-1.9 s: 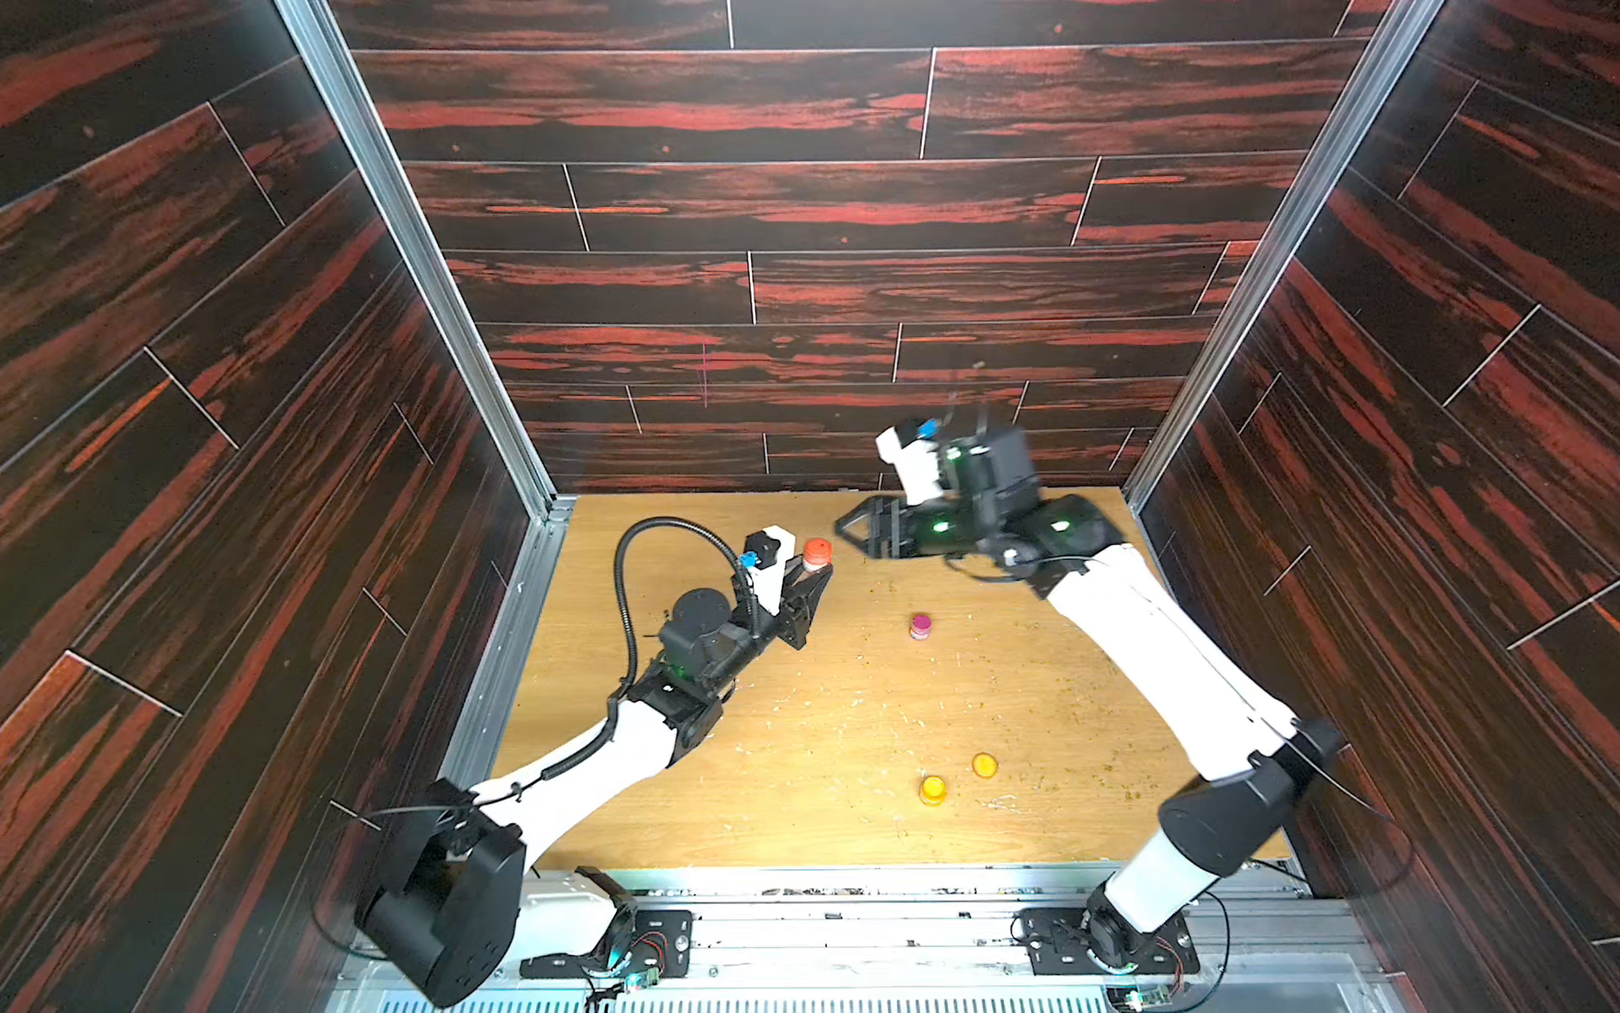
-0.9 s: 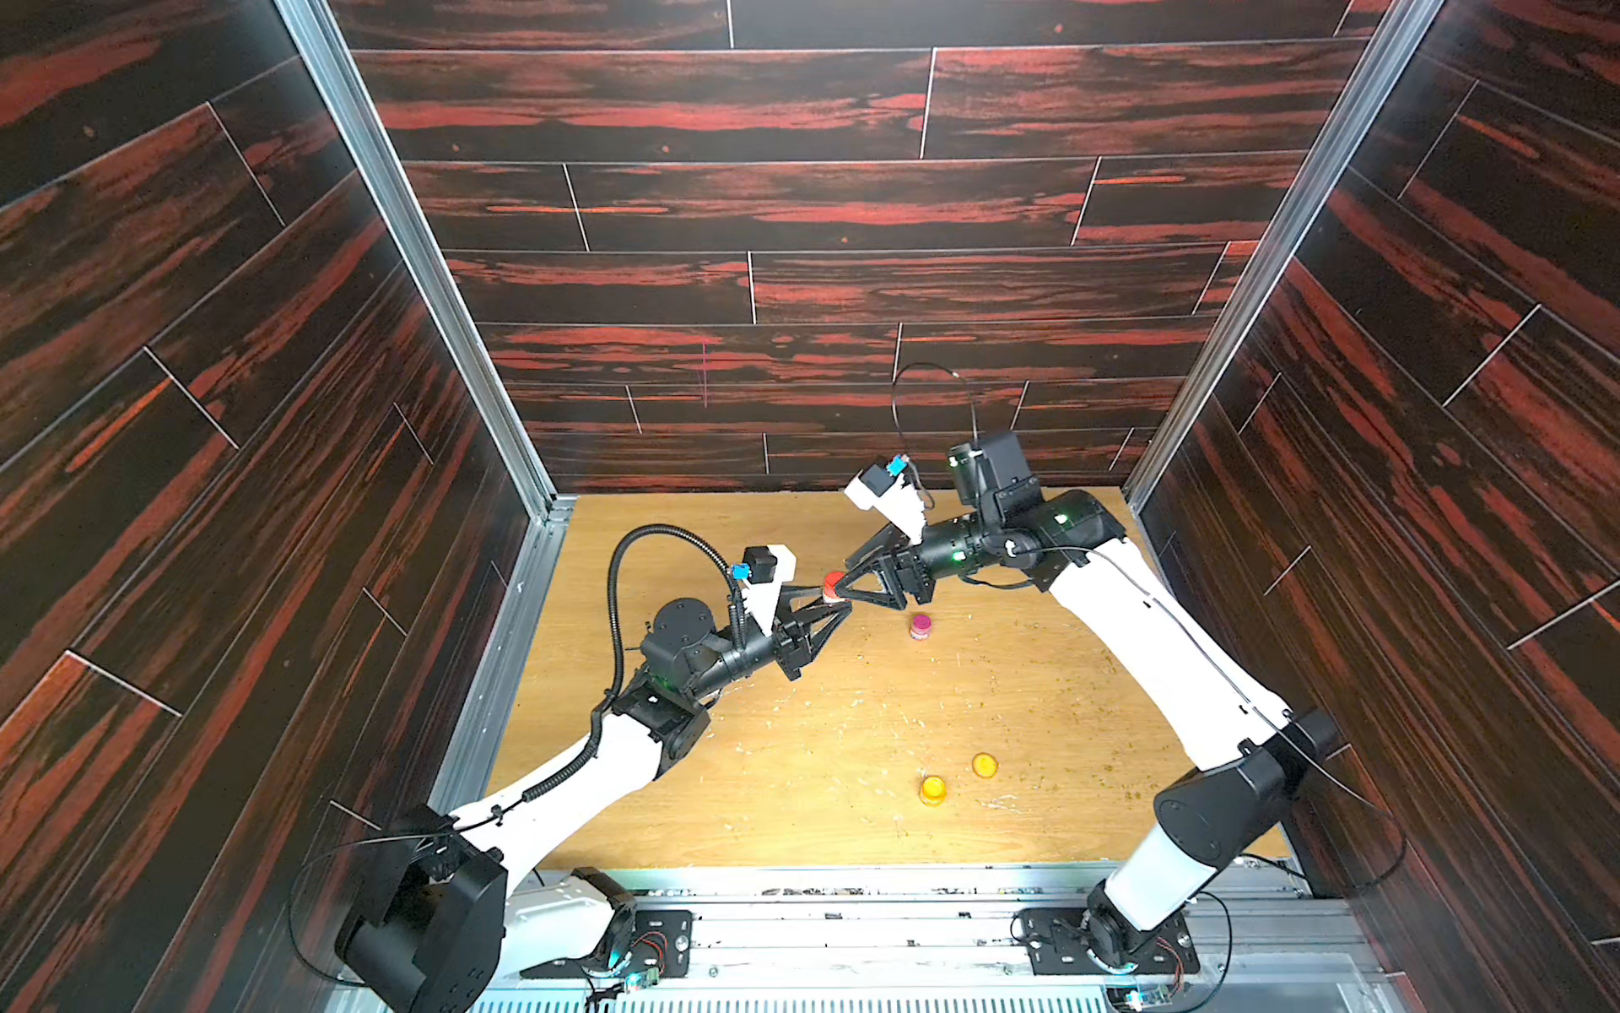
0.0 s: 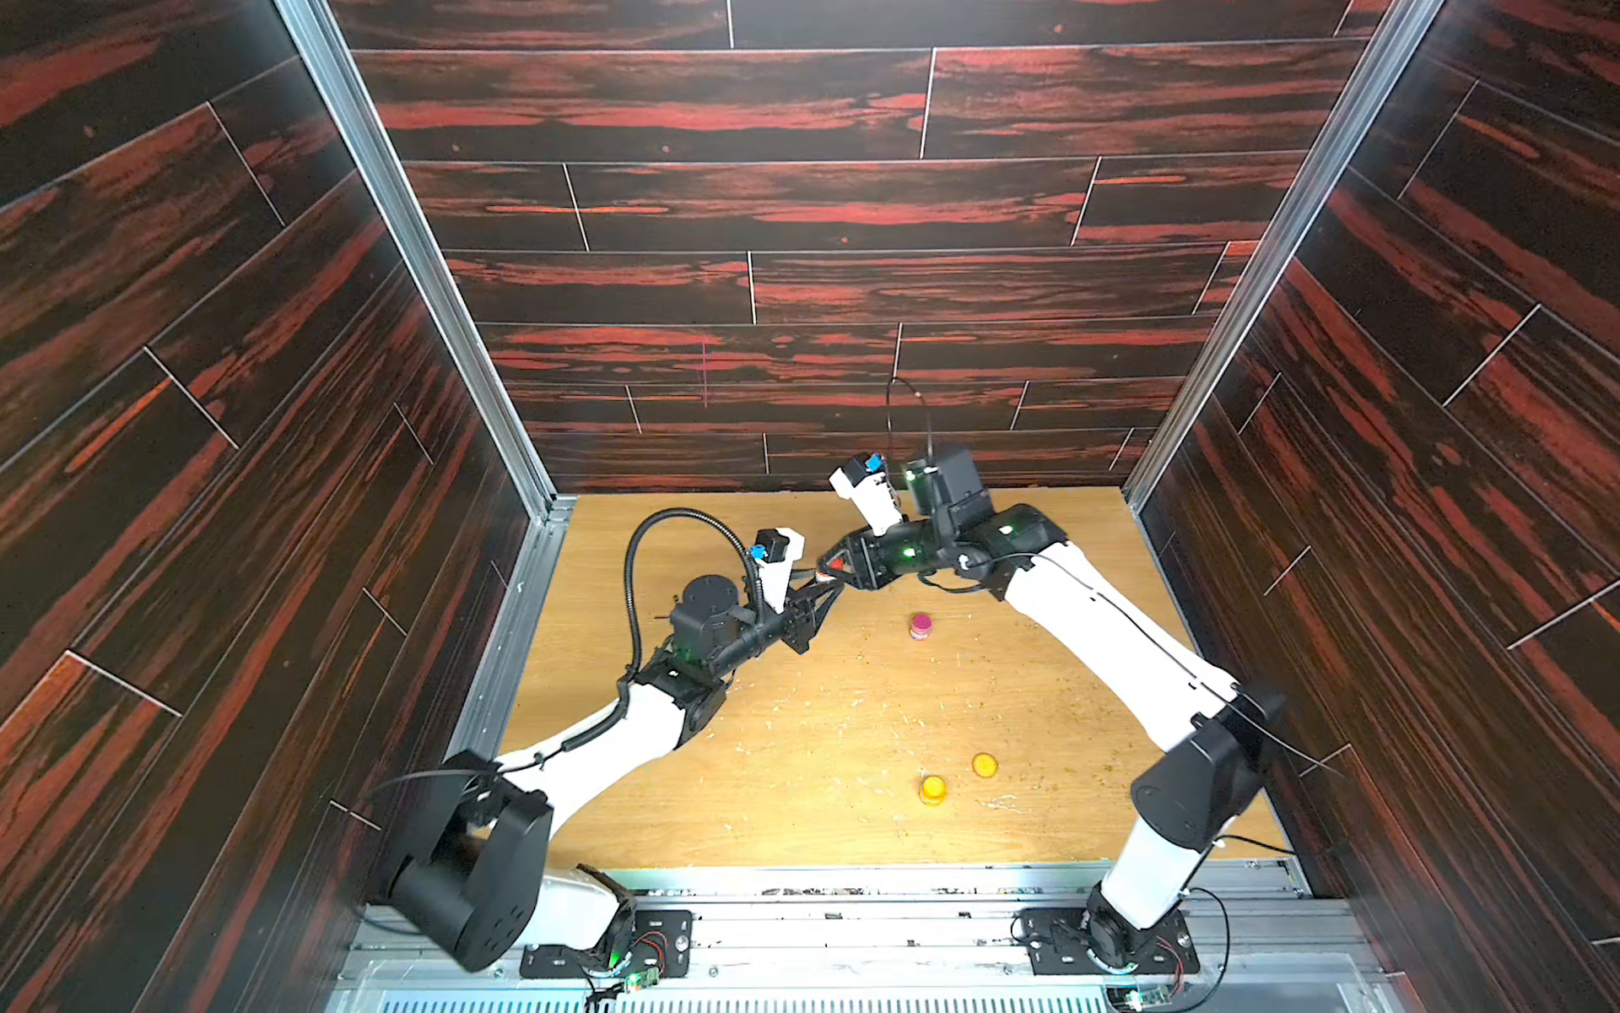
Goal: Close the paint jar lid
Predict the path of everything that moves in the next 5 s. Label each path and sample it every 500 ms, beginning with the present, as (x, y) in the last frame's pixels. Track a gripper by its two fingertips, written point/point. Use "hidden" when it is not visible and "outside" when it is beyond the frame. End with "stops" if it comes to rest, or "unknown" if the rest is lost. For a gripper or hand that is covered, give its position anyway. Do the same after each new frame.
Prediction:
red-lidded paint jar: (833, 567) (835, 560) (825, 572) (826, 584) (827, 592) (830, 597) (830, 600) (834, 600) (838, 600) hidden hidden
robot's left gripper: (828, 574)/(844, 585) (832, 568)/(850, 579) (821, 576)/(839, 589) (822, 589)/(839, 603) (823, 595)/(840, 609) (828, 599)/(846, 613) (828, 602)/(845, 617) (823, 598)/(850, 621) (788, 603)/(844, 642) (772, 601)/(829, 636) (773, 609)/(830, 640)
robot's right gripper: (818, 565)/(832, 558) (821, 563)/(854, 562) (852, 541)/(886, 538) (834, 566)/(865, 556) (826, 589)/(857, 578) (819, 596)/(851, 586) (816, 608)/(840, 600) (821, 609)/(840, 601) (850, 609)/(870, 602) (937, 606)/(957, 604) (952, 611)/(971, 612)

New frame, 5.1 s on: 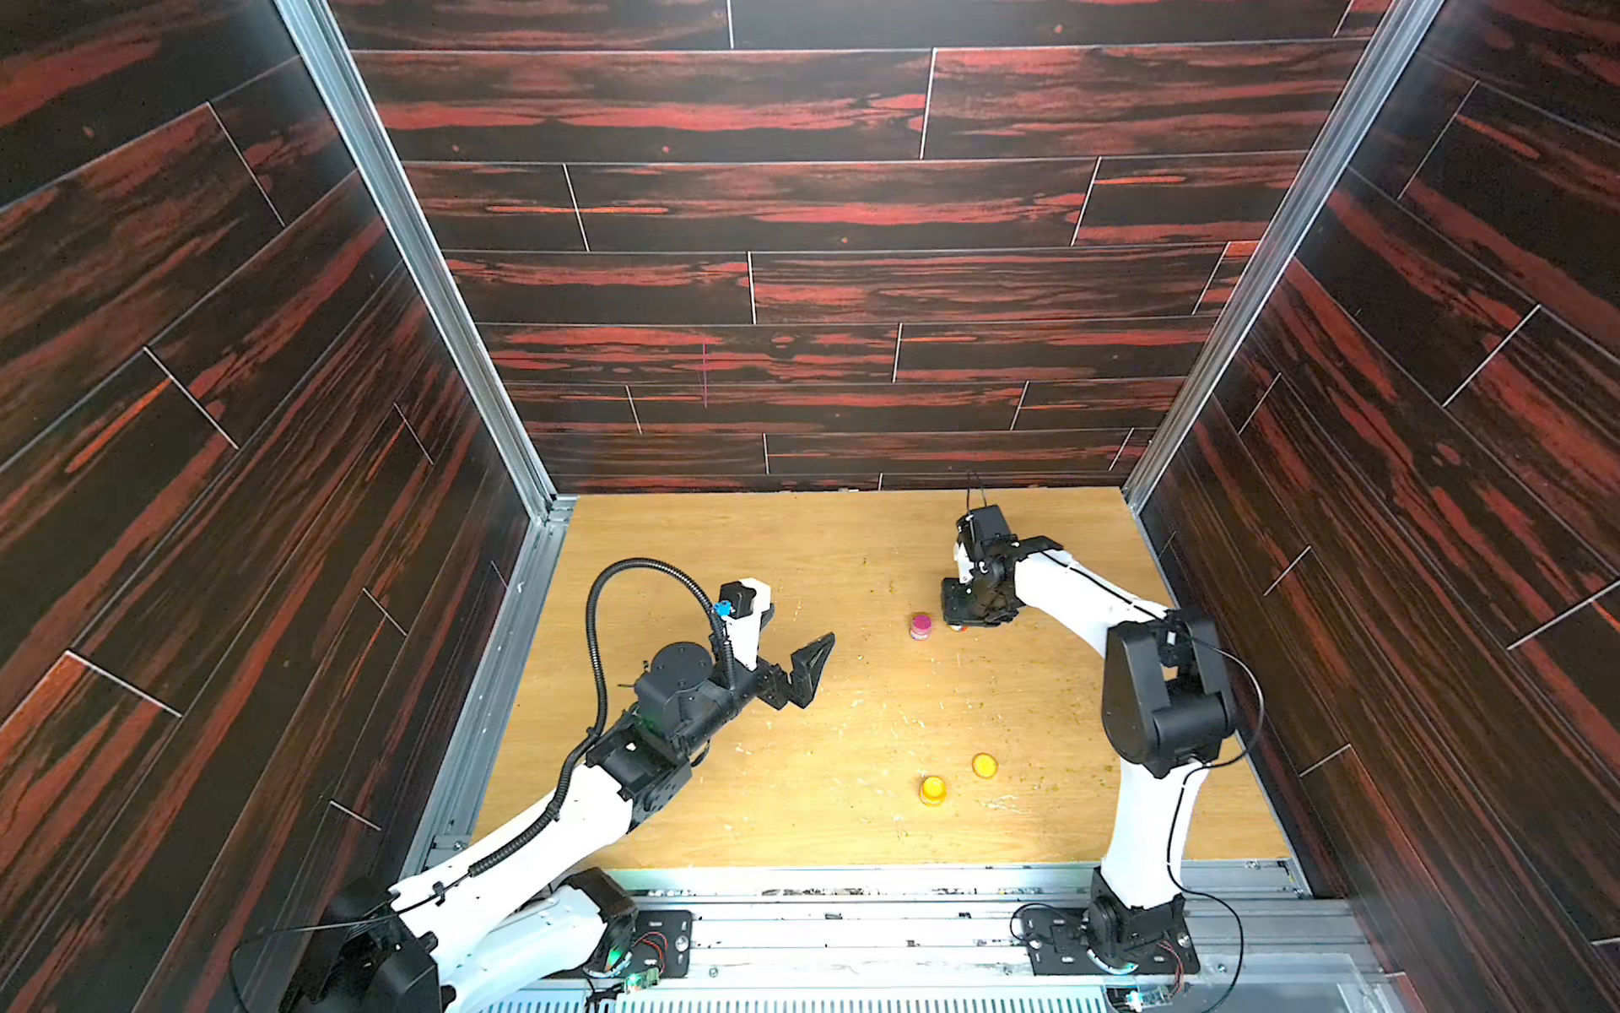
robot's left gripper: (774, 609)/(831, 638) (777, 607)/(834, 635) (779, 607)/(836, 636) (779, 608)/(835, 636) (785, 624)/(839, 653) (788, 631)/(841, 661) (787, 634)/(840, 663) (785, 637)/(838, 666) (785, 639)/(838, 669) (785, 640)/(838, 669) (788, 623)/(841, 660)
robot's right gripper: (948, 616)/(967, 617) (944, 618)/(962, 619) (937, 614)/(964, 616) (952, 594)/(984, 597) (919, 719)/(950, 714) (915, 797)/(947, 790) (918, 802)/(951, 797) (919, 803)/(950, 799) (919, 797)/(946, 793) (920, 793)/(940, 791) (905, 729)/(923, 727)

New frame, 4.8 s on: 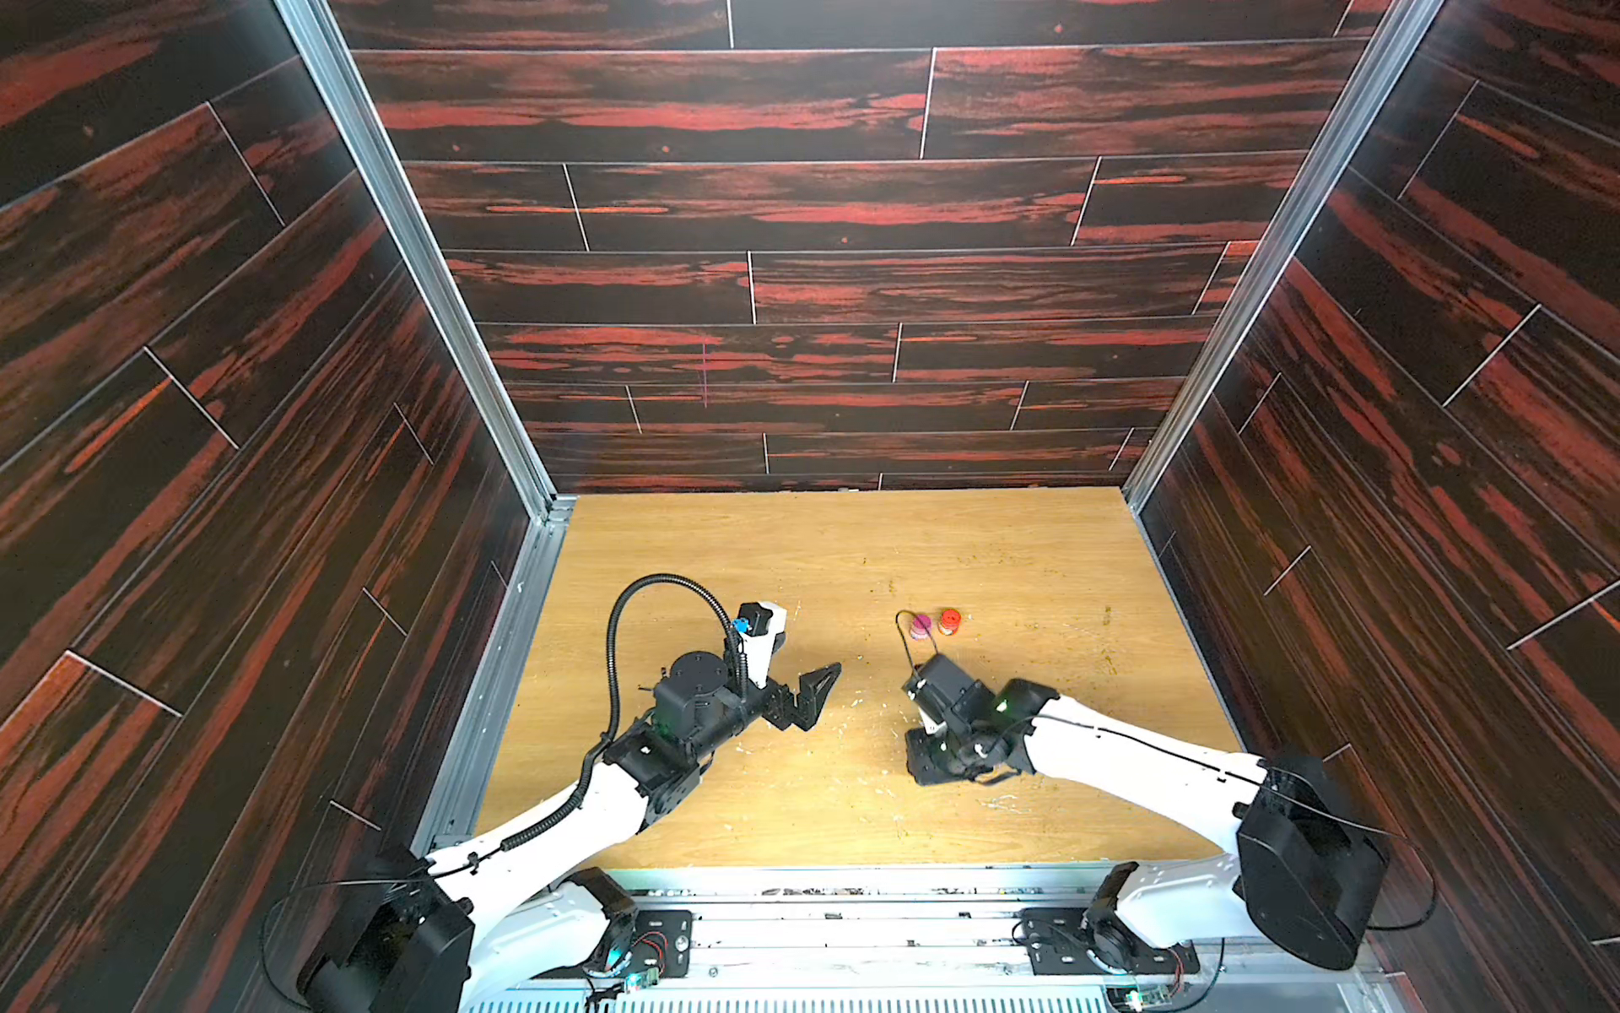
yellow paint jar: hidden hidden (879, 642) (876, 652) (876, 651) (874, 651) (873, 648) (871, 644) (866, 617) (866, 601) (863, 600)
robot's left gripper: (785, 637)/(838, 668) (806, 614)/(856, 659) (844, 624)/(879, 675) (856, 630)/(883, 671) (862, 638)/(882, 669) (865, 642)/(881, 667) (868, 645)/(880, 665) (867, 643)/(880, 662) (863, 617)/(877, 635) (862, 599)/(877, 616) (859, 594)/(874, 612)
robot's right gripper: (911, 769)/(930, 766) (894, 678)/(910, 678) (875, 639)/(891, 638) (870, 651)/(886, 651) (869, 652)/(885, 652) (867, 652)/(882, 652) (867, 652)/(882, 652) (860, 652)/(888, 651) (950, 608)/(987, 613) (982, 757)/(1024, 765) (969, 767)/(1006, 772)

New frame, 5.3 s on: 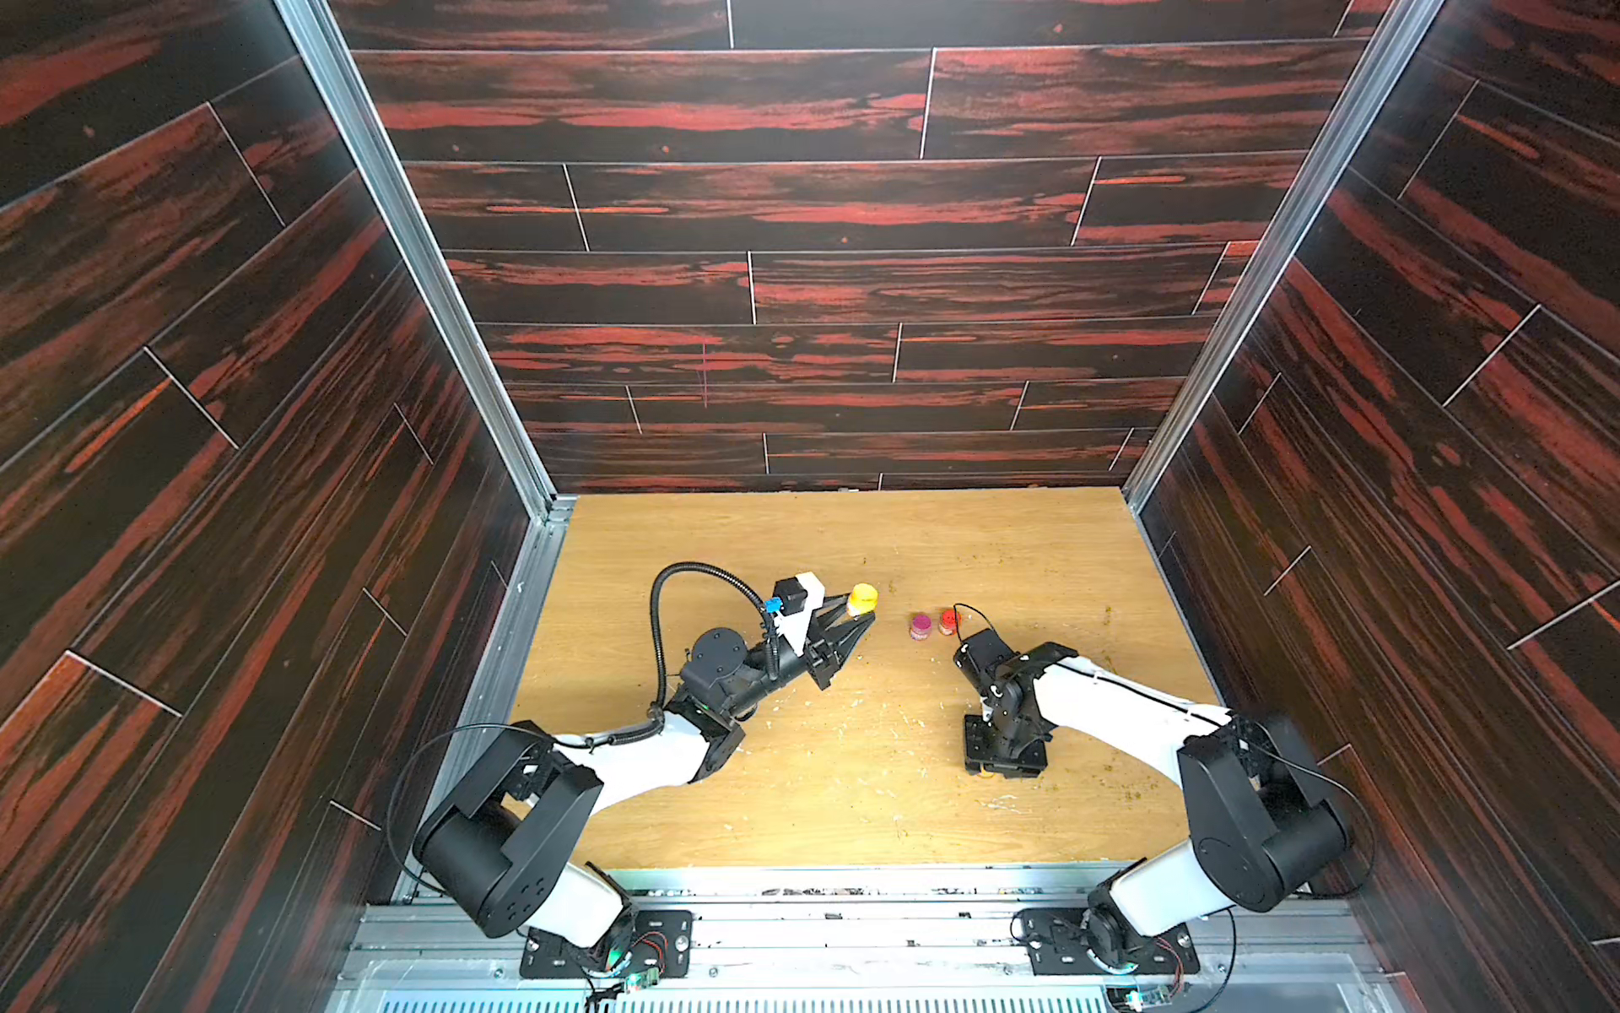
yellow paint jar: (861, 600) (861, 603) (858, 602) (853, 598) (862, 610) (869, 612) (871, 618) (871, 622) (870, 627) (868, 634) (865, 645)
yellow jar lid: hidden hidden hidden hidden hidden hidden (886, 607) (882, 612) (880, 618) (878, 627) (875, 638)
robot's left gripper: (857, 597)/(872, 615) (855, 599)/(871, 617) (854, 601)/(869, 618) (849, 596)/(864, 613) (858, 609)/(872, 627) (869, 613)/(883, 631) (870, 615)/(884, 633) (871, 617)/(885, 635) (870, 622)/(883, 641) (868, 629)/(880, 649) (866, 640)/(878, 660)
robot's right gripper: (973, 771)/(1005, 775) (974, 769)/(999, 771) (977, 766)/(999, 768) (945, 641)/(966, 641) (909, 601)/(927, 601) (894, 600)/(910, 600) (881, 608)/(897, 608) (877, 617)/(892, 616) (875, 621)/(891, 619) (872, 631)/(887, 626) (870, 644)/(883, 636)

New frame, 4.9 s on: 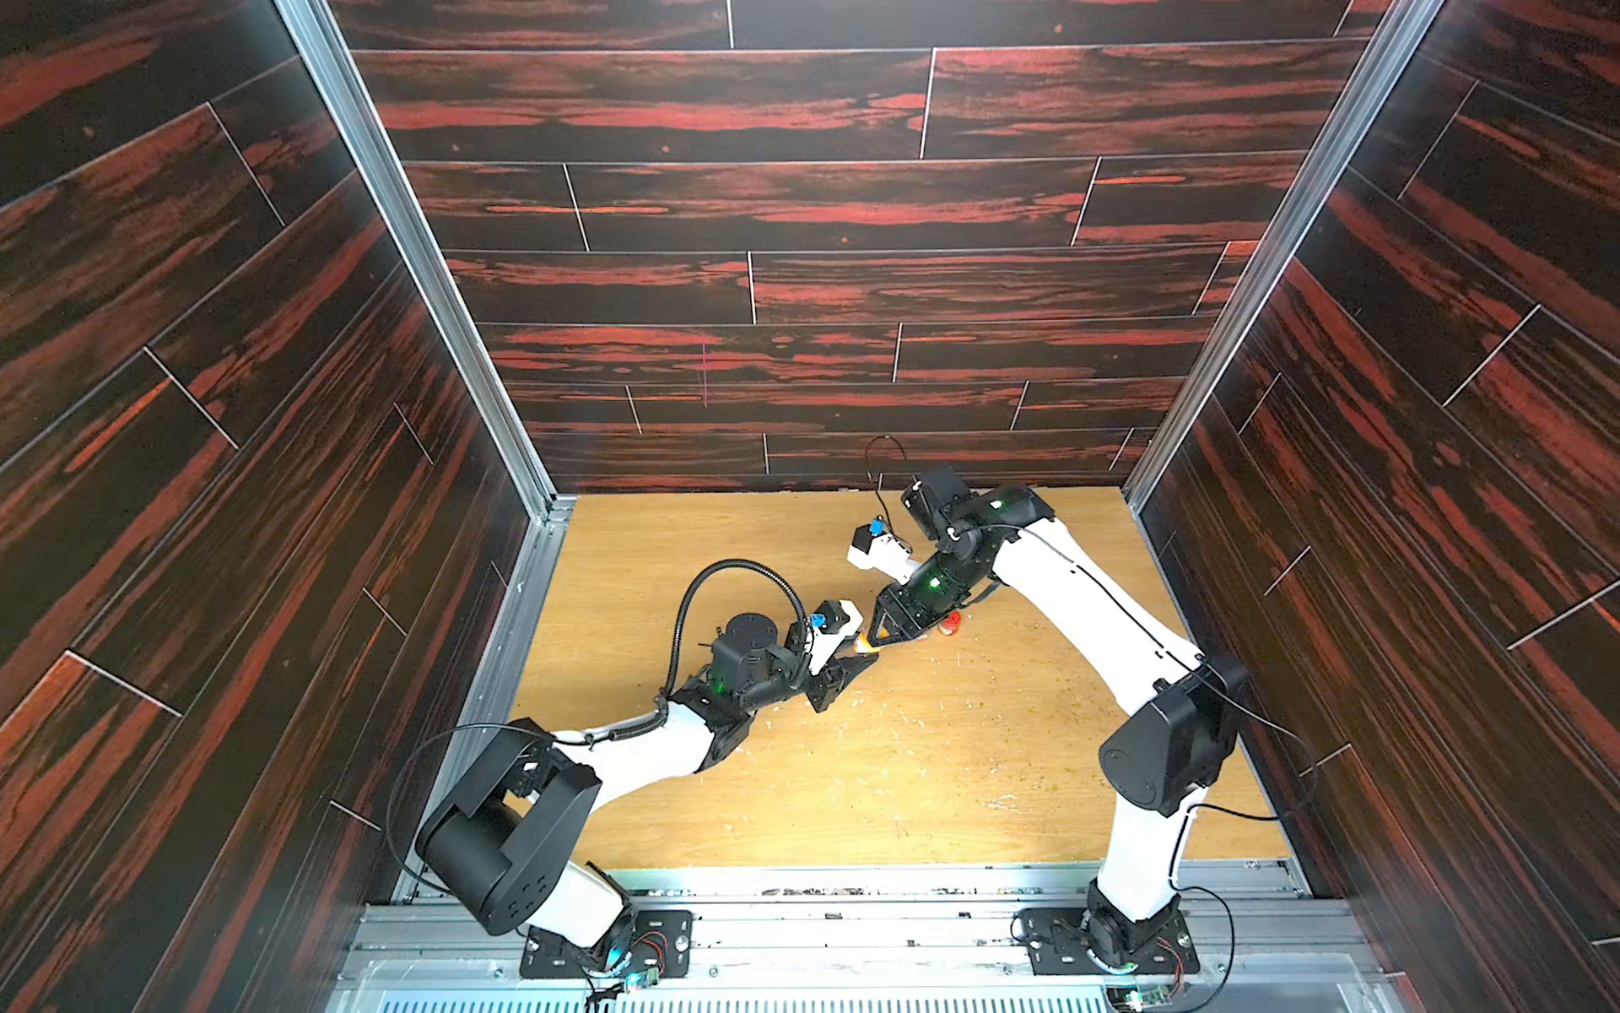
yellow paint jar: (866, 643) (861, 657) (860, 665) (856, 655) (847, 633) (841, 622) (845, 618) (849, 615) (853, 612) (859, 608) (866, 598)
yellow jar lid: (876, 636) (872, 652) (867, 660) (861, 652) (854, 629) (851, 617) (853, 612) (855, 608) (857, 604) (862, 601) (869, 592)
robot's left gripper: (866, 639)/(878, 658) (862, 654)/(874, 672) (862, 666)/(874, 684) (856, 655)/(869, 673) (839, 628)/(854, 646) (828, 618)/(844, 634) (831, 596)/(850, 612) (838, 595)/(857, 611) (854, 594)/(872, 611) (854, 604)/(872, 619) (867, 591)/(881, 606)
robot's right gripper: (870, 642)/(883, 635) (866, 657)/(876, 647) (866, 672)/(873, 659) (858, 664)/(864, 650) (841, 640)/(850, 630) (828, 630)/(842, 623) (820, 618)/(842, 610) (826, 618)/(849, 610) (844, 619)/(870, 607) (874, 597)/(897, 583) (894, 608)/(917, 581)

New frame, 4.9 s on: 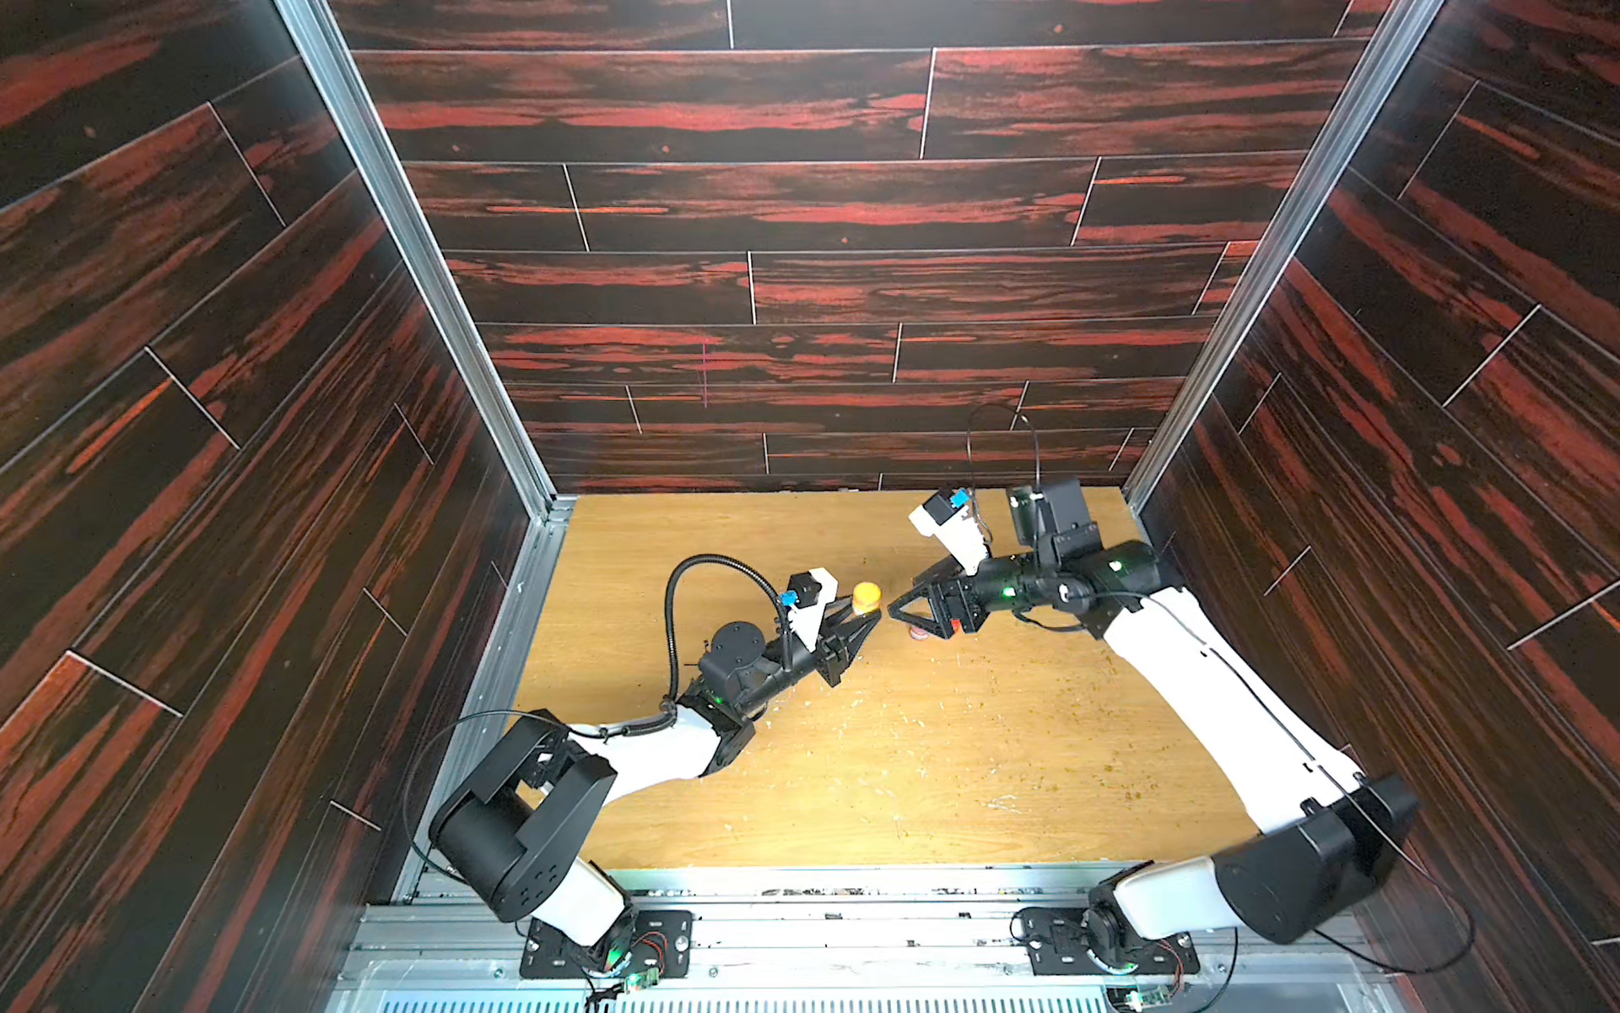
yellow paint jar: (863, 600) (876, 590) (878, 592) (878, 593) (872, 589) (863, 573) (861, 577) (868, 585) (873, 590) (871, 592) (867, 564)
robot's left gripper: (862, 598)/(877, 613) (879, 589)/(891, 605) (881, 592)/(893, 608) (882, 592)/(894, 608) (880, 591)/(892, 607) (863, 565)/(880, 577) (864, 563)/(881, 576) (871, 583)/(887, 599) (875, 592)/(889, 608) (874, 593)/(888, 610) (869, 560)/(887, 572)
robot's right gripper: (891, 609)/(915, 585) (892, 595)/(911, 564) (885, 595)/(900, 568) (881, 594)/(894, 571) (877, 590)/(884, 577) (854, 566)/(869, 557) (850, 568)/(884, 556) (875, 586)/(901, 560) (866, 602)/(882, 578) (868, 596)/(878, 581) (859, 560)/(876, 552)

